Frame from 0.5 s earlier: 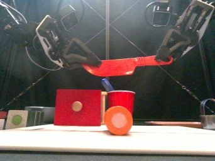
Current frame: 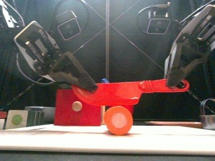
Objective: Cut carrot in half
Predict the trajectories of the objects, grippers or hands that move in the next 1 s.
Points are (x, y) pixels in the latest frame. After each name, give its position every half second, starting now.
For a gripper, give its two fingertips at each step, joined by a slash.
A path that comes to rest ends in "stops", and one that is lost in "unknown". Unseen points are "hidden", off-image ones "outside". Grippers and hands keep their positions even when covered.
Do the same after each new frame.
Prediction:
red plastic toy knife: (125, 92) (126, 92) (125, 102)
left gripper: (96, 89)/(94, 90) (96, 89)/(94, 90) (96, 100)/(94, 101)
right gripper: (169, 86)/(168, 86) (171, 86)/(170, 86) (174, 96)/(172, 96)

